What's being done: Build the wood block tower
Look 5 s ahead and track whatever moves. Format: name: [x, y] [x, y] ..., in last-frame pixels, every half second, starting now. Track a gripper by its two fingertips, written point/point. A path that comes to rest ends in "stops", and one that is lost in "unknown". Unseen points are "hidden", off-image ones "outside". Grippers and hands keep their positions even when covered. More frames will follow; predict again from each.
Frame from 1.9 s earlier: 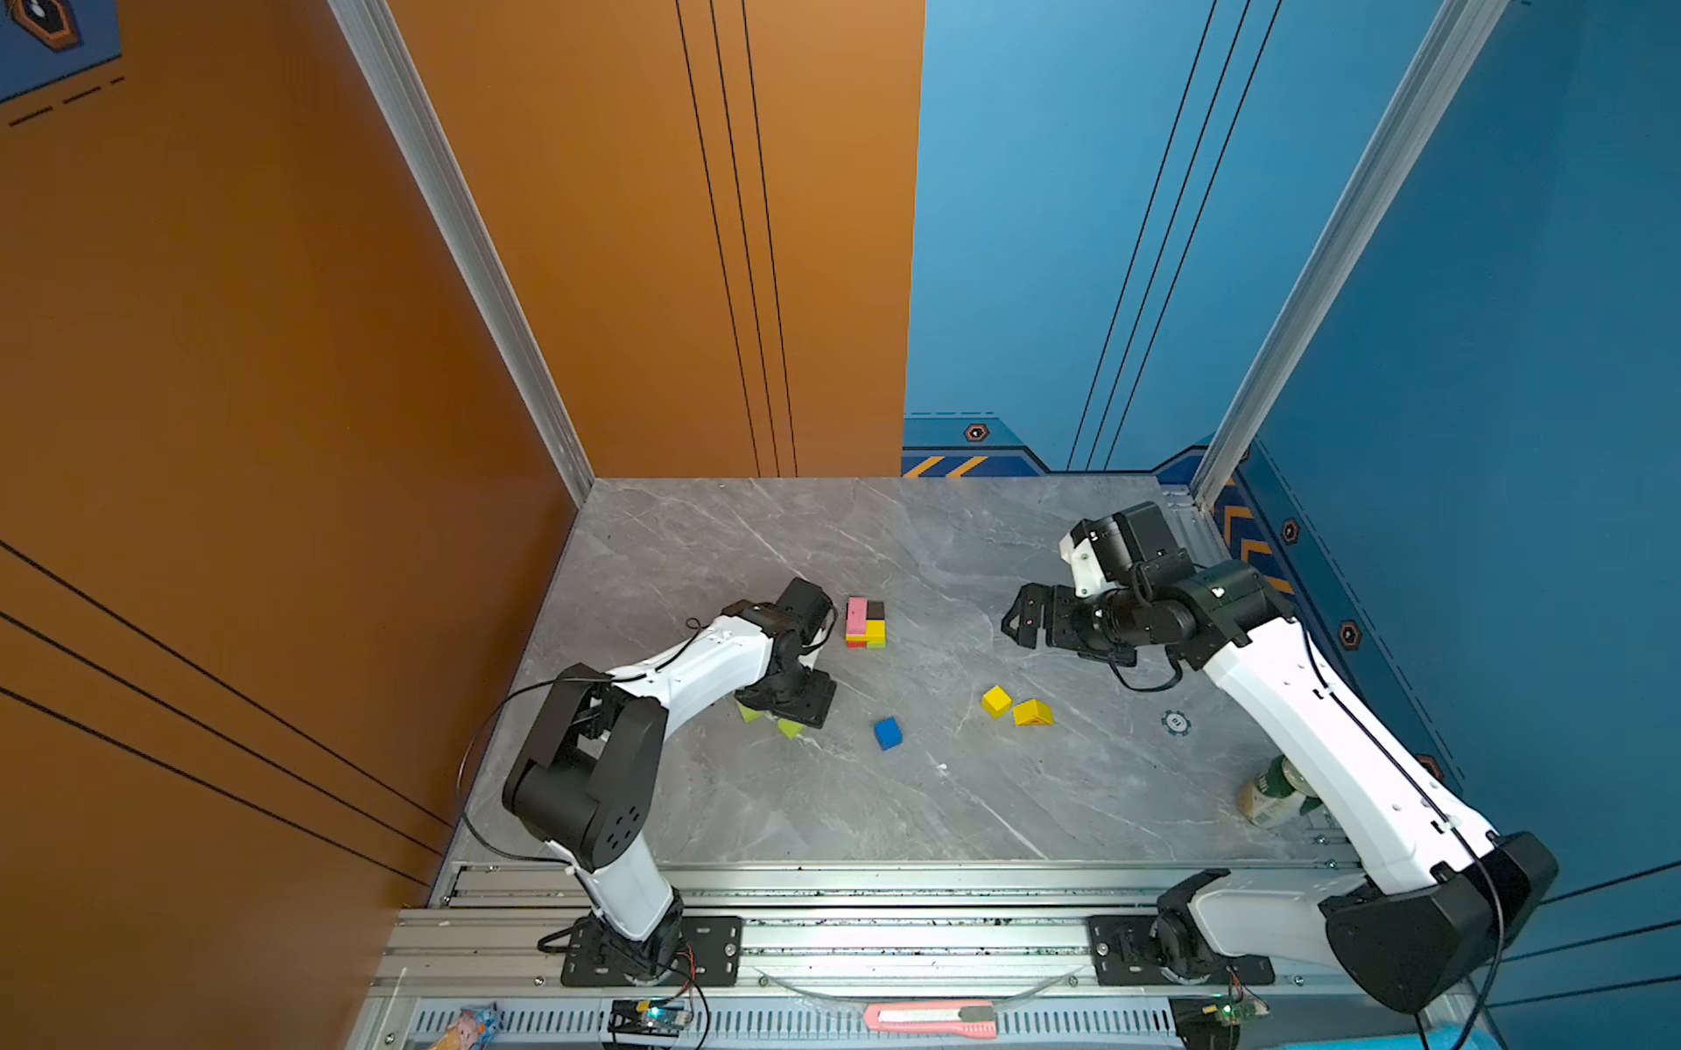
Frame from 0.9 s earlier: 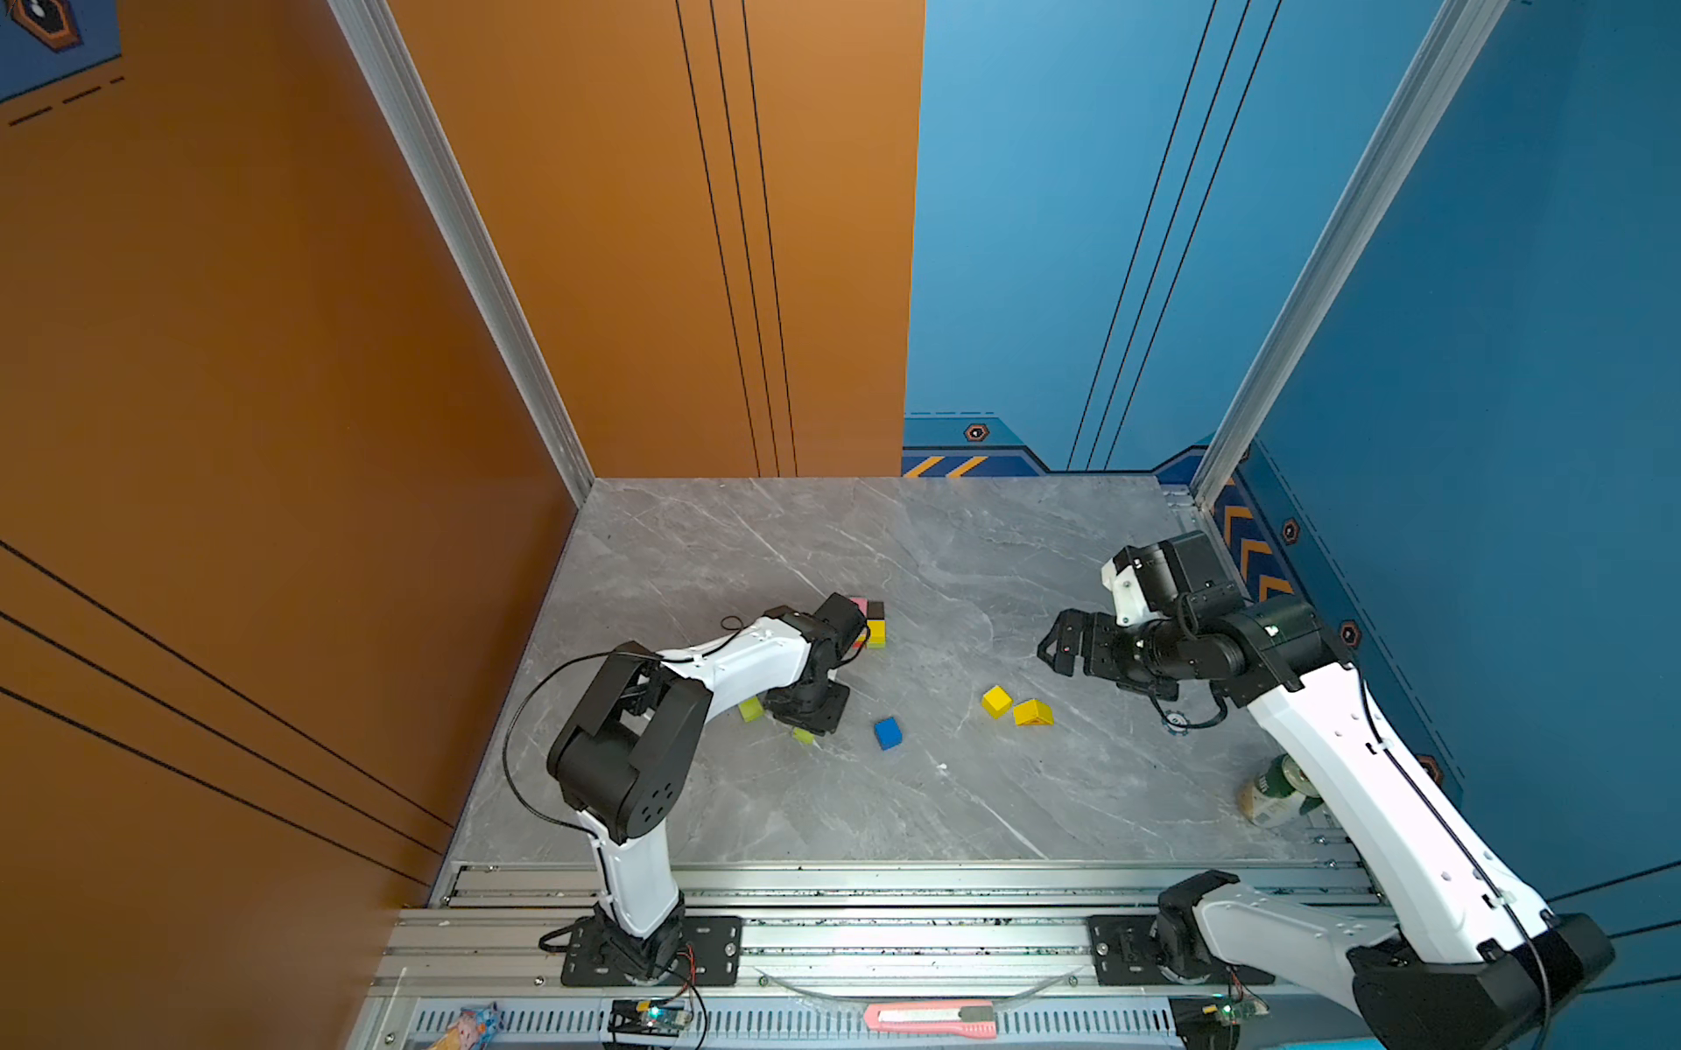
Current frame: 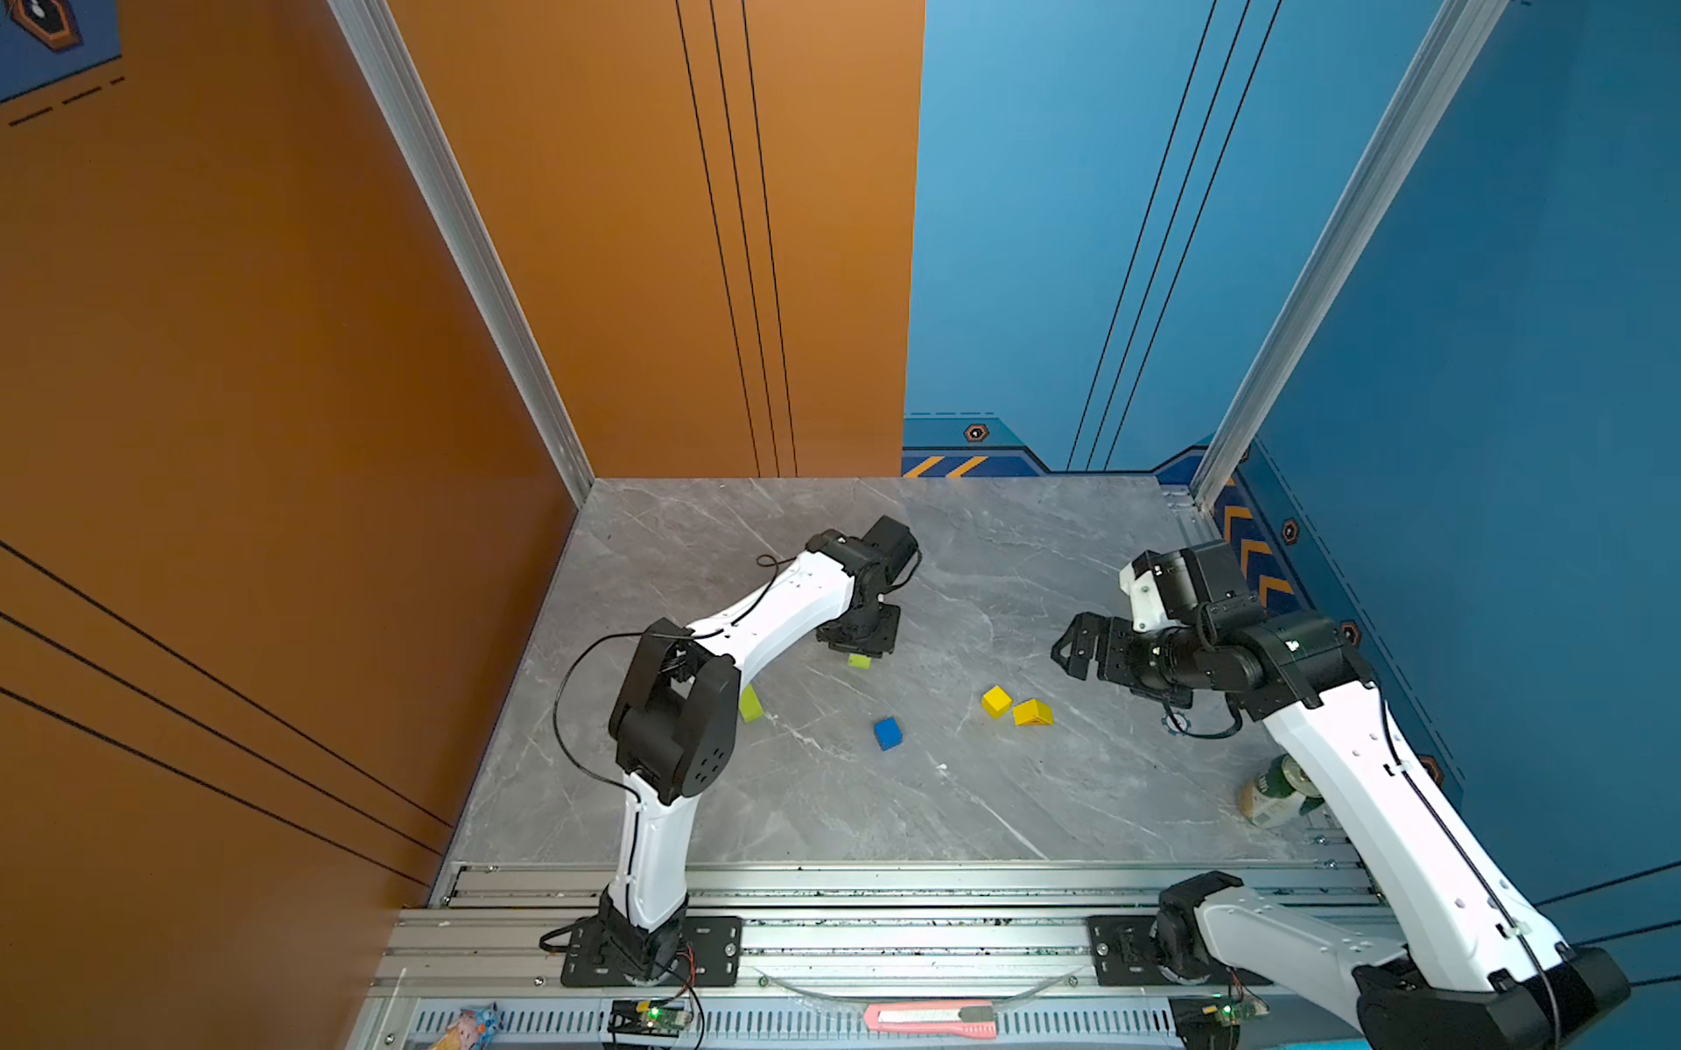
lime green rectangular block: [859, 651] [880, 630] stops
robot's left gripper: [856, 648]/[874, 651] [878, 626]/[896, 627] [876, 621]/[893, 622] [869, 617]/[886, 617] [869, 616]/[886, 617] [869, 615]/[887, 616] [868, 618]/[888, 619] [869, 611]/[891, 612] [871, 598]/[897, 598] [858, 593]/[903, 595] [850, 601]/[898, 607]
robot's right gripper: [1054, 653]/[1123, 674] [1075, 645]/[1145, 670] [1089, 641]/[1159, 668] stops

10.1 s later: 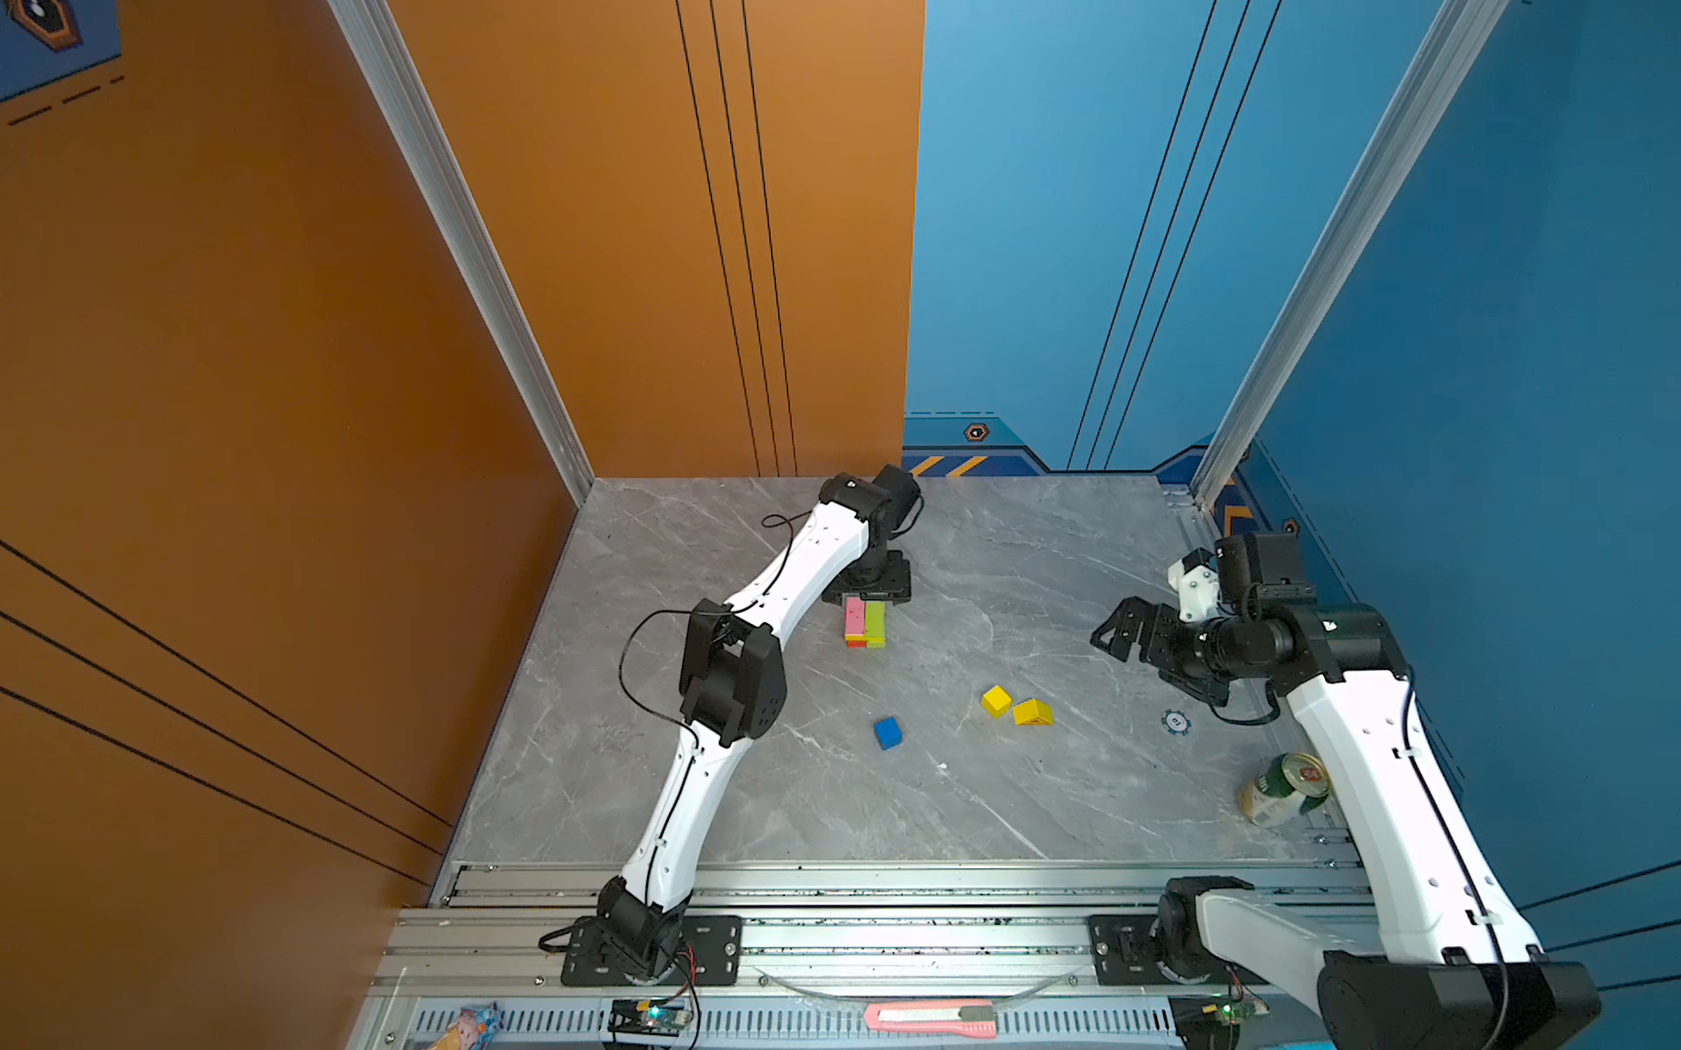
robot's left gripper: [843, 602]/[893, 601] [841, 596]/[891, 595] [793, 582]/[857, 581] [710, 650]/[782, 638] [675, 738]/[743, 709] [690, 756]/[751, 721] [693, 744]/[750, 716] [699, 731]/[755, 706] [678, 721]/[740, 690] [652, 730]/[714, 692] [657, 736]/[717, 697]
robot's right gripper: [1093, 639]/[1158, 672] [1096, 639]/[1161, 671] [1074, 640]/[1139, 667] [1014, 630]/[1079, 644] [957, 624]/[1022, 628] [954, 629]/[1022, 631] [937, 643]/[1008, 644] [935, 649]/[1007, 649] [896, 706]/[957, 694] [879, 718]/[921, 706] [877, 734]/[915, 721]

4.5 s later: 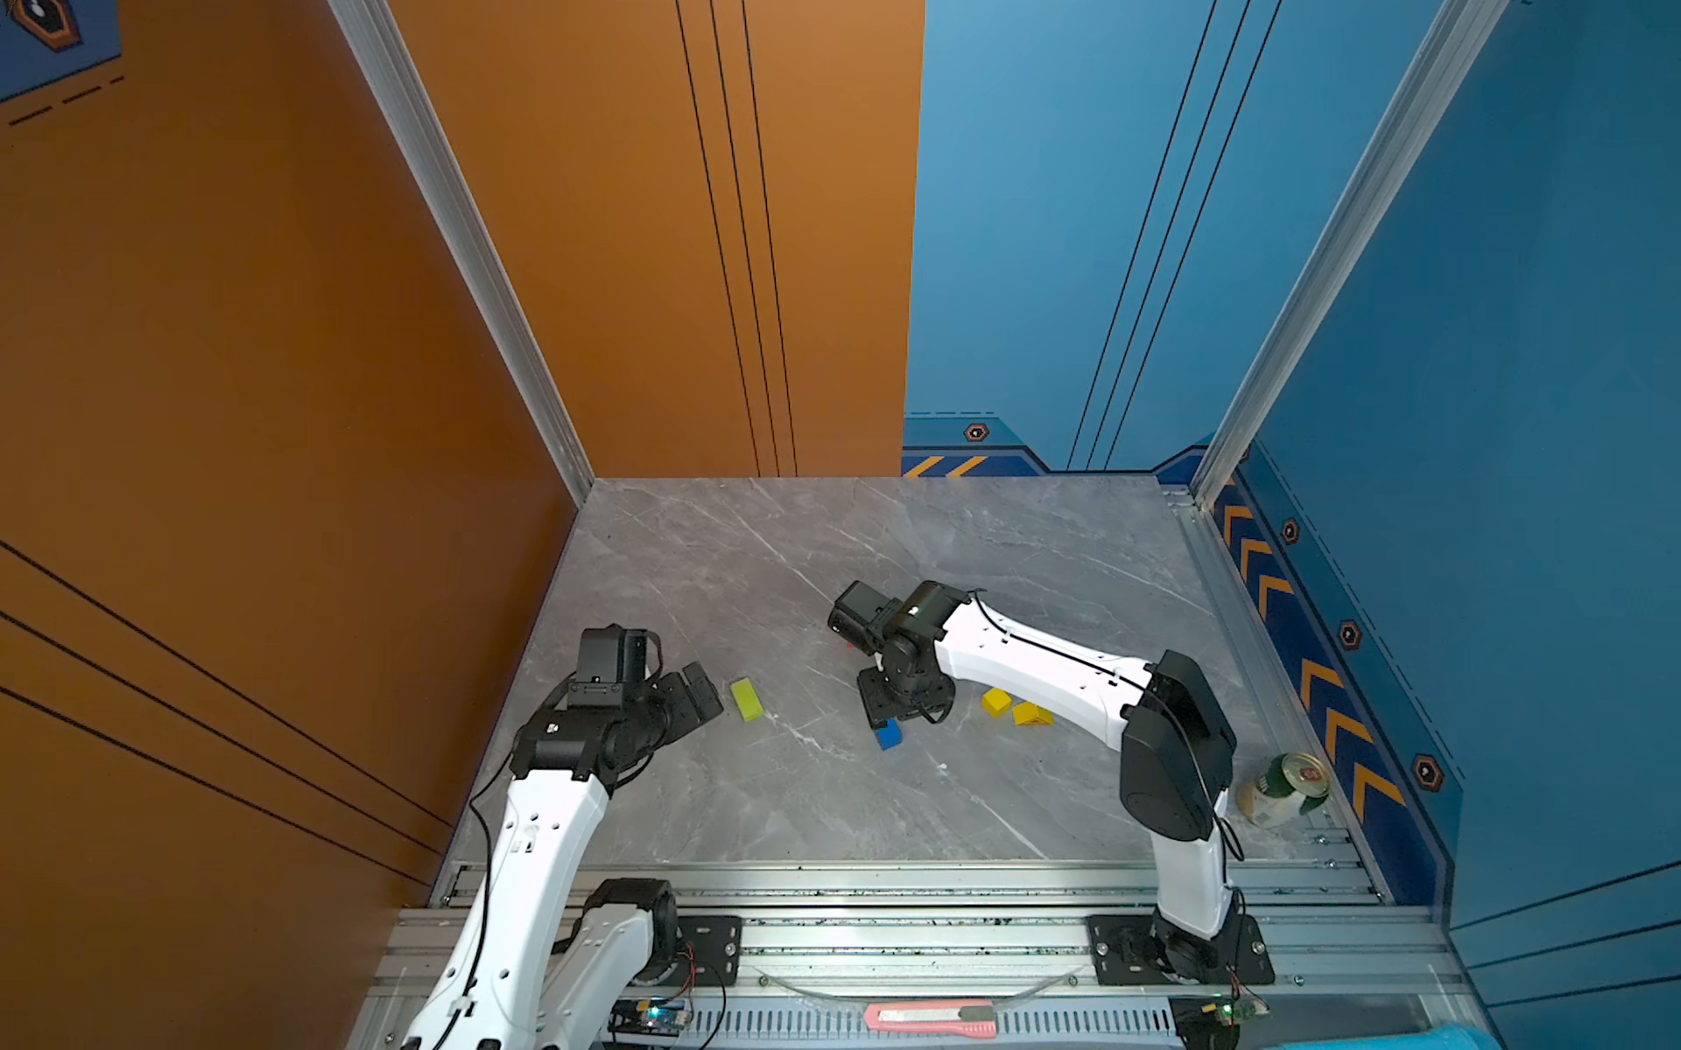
blue cube: [888, 732] [888, 732] [888, 732] [888, 731] [889, 722] [884, 664] [876, 608] [868, 605] [858, 608] stops
robot's left gripper: [652, 730]/[714, 692] [657, 736]/[717, 697] [657, 740]/[716, 699] [654, 735]/[713, 694] [651, 734]/[711, 693] [651, 711]/[710, 671] [657, 682]/[715, 641] [670, 649]/[725, 611] stops
robot's right gripper: [879, 718]/[921, 706] [877, 734]/[915, 721] [877, 741]/[908, 728] [876, 741]/[901, 731] [883, 730]/[902, 723] [865, 658]/[885, 653] [874, 610]/[893, 608] [862, 603]/[881, 602] [848, 607]/[867, 606] stops

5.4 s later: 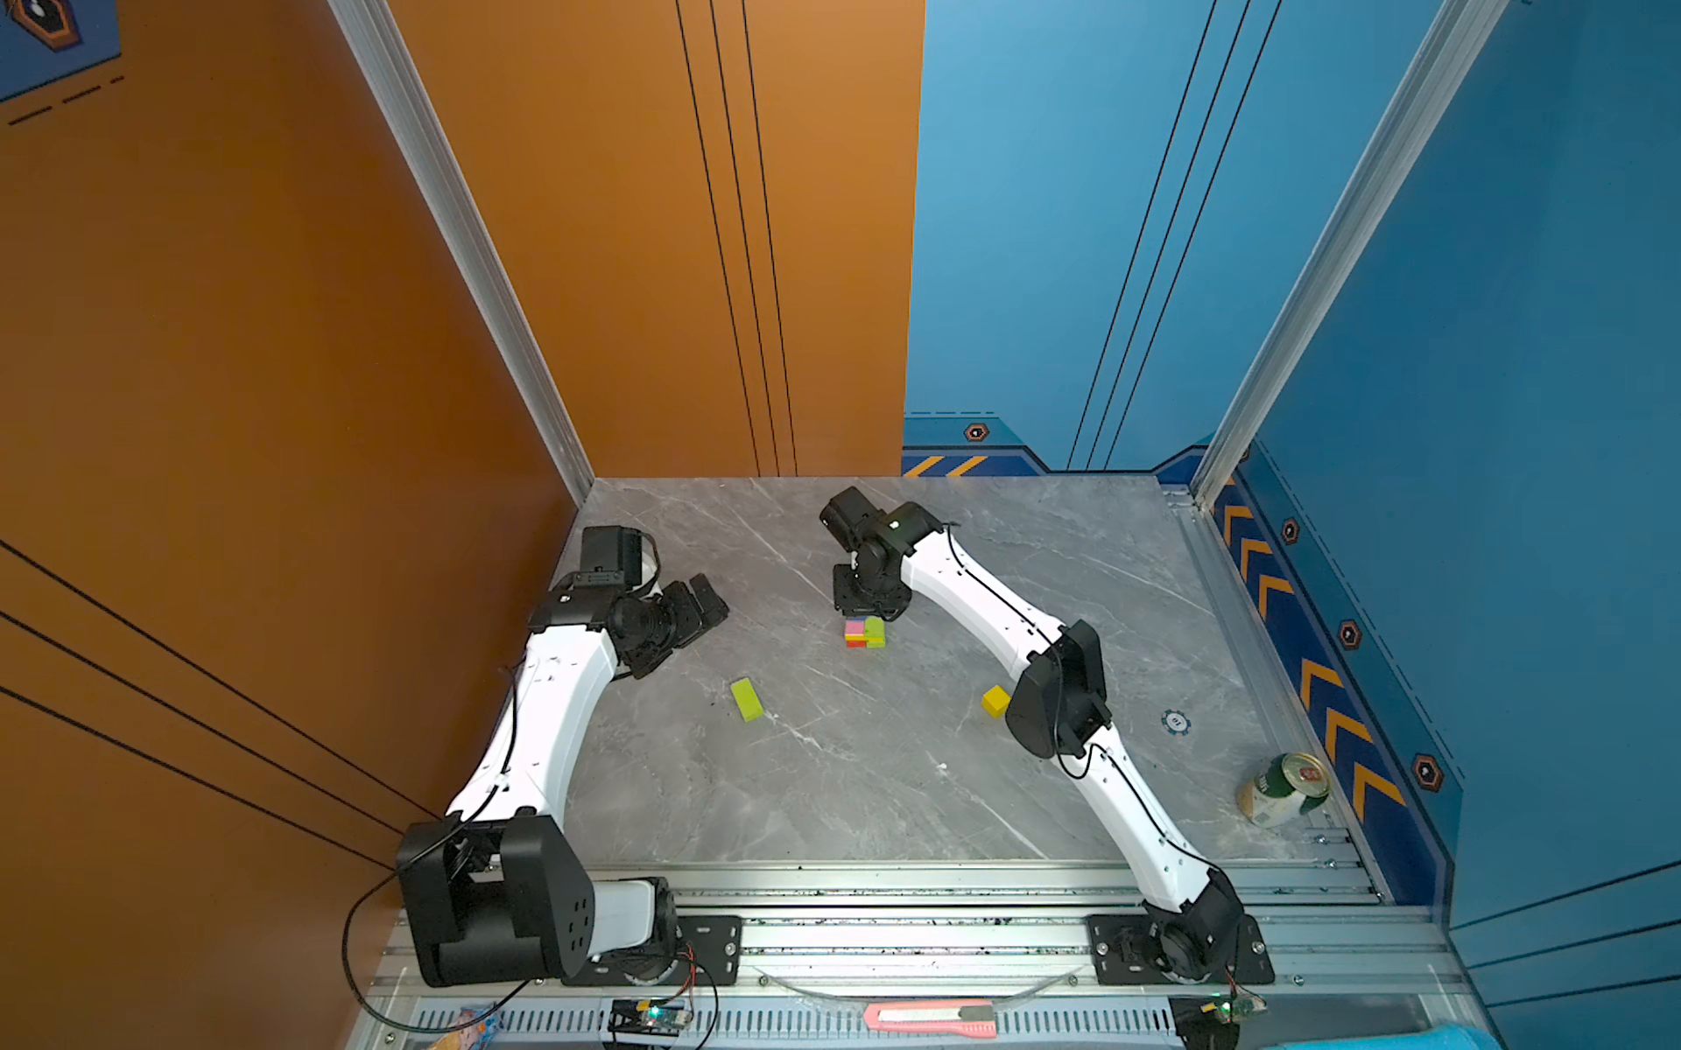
robot's left gripper: [672, 648]/[725, 609] [672, 647]/[726, 608] [672, 644]/[726, 606] [671, 644]/[725, 605] [666, 645]/[720, 606] [665, 644]/[719, 606] [664, 644]/[718, 605] [707, 644]/[766, 613] [794, 666]/[862, 651] [905, 657]/[976, 666] [813, 601]/[882, 596]
robot's right gripper: [849, 609]/[867, 610] [848, 609]/[870, 610] [848, 603]/[875, 605] [844, 604]/[872, 606] [841, 606]/[869, 608] [837, 608]/[866, 610] [832, 585]/[879, 587] [913, 611]/[963, 612] [1010, 661]/[1071, 670] [1048, 702]/[1107, 715] [987, 695]/[1030, 705]

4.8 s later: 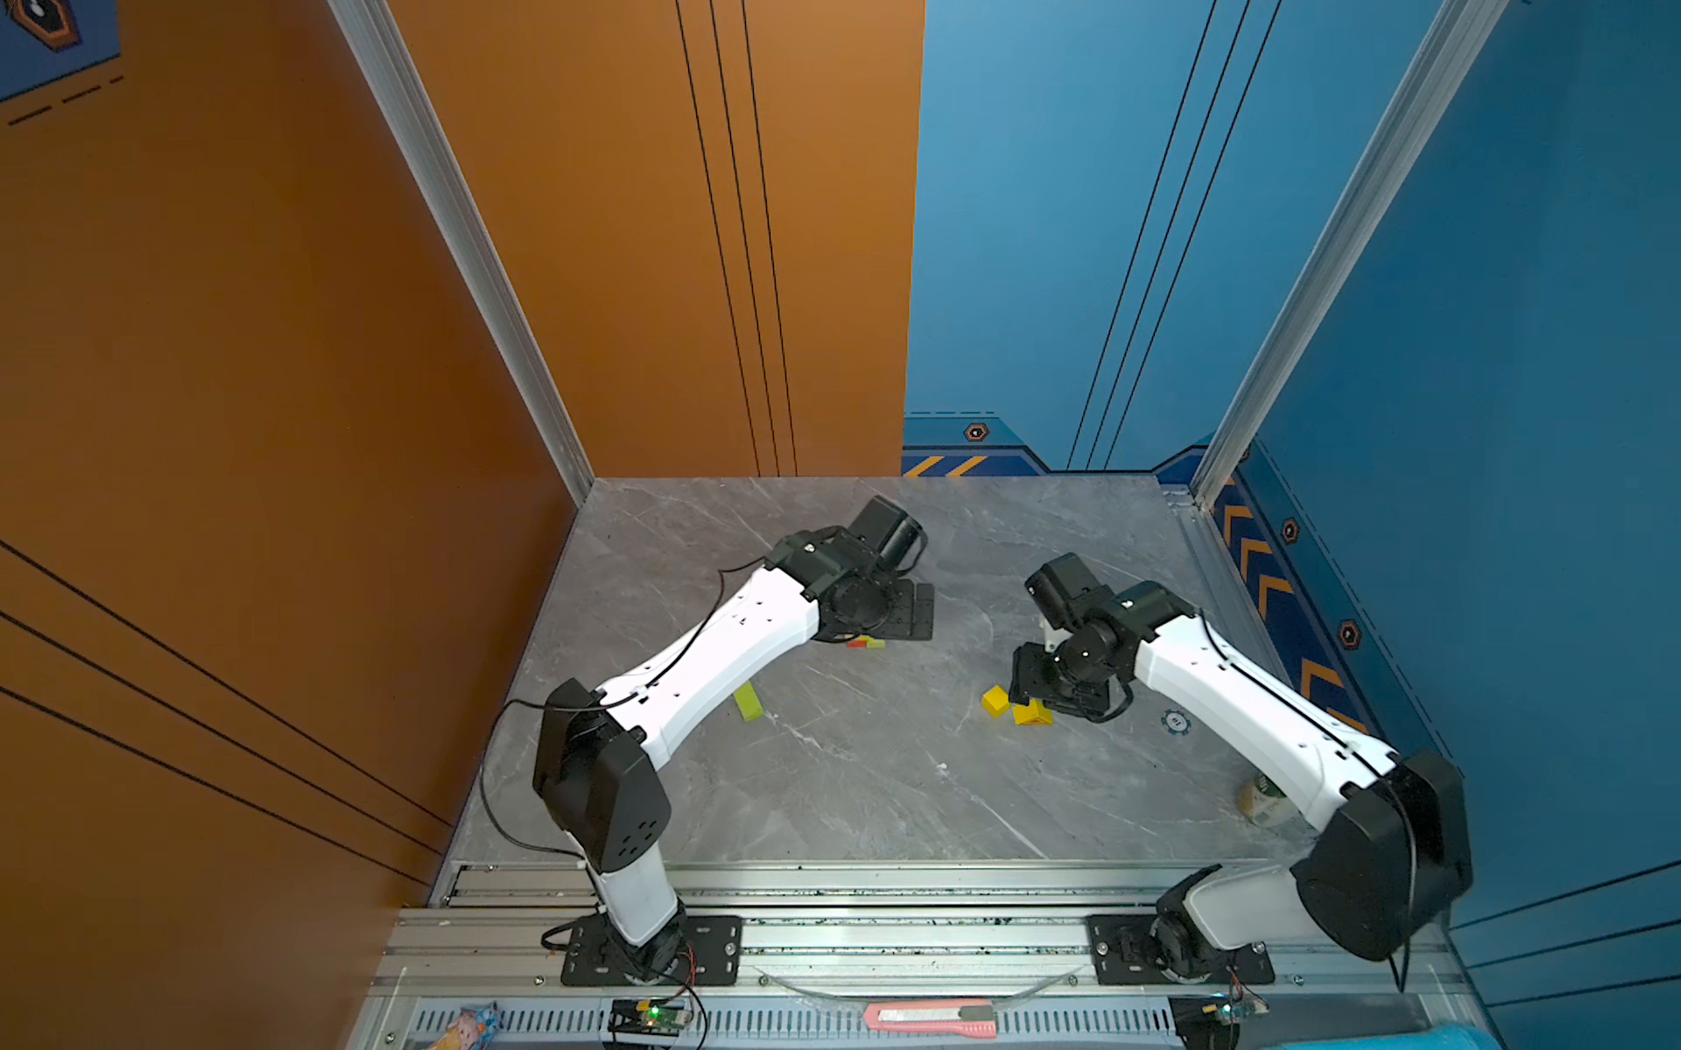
robot's left gripper: [855, 620]/[924, 621] [764, 612]/[832, 604] [748, 625]/[815, 612] [747, 625]/[814, 612] [750, 621]/[817, 608] [751, 620]/[817, 607] [751, 621]/[818, 607] [752, 621]/[818, 607] [752, 621]/[818, 608] [746, 625]/[811, 612] [735, 630]/[800, 614]
robot's right gripper: [1010, 698]/[1055, 707] [959, 695]/[1002, 705] [977, 686]/[1018, 700] [979, 689]/[1013, 702] [979, 692]/[1010, 704] [981, 698]/[1011, 710] [981, 697]/[1008, 707] [983, 700]/[1005, 708] [983, 701]/[1003, 707] stops

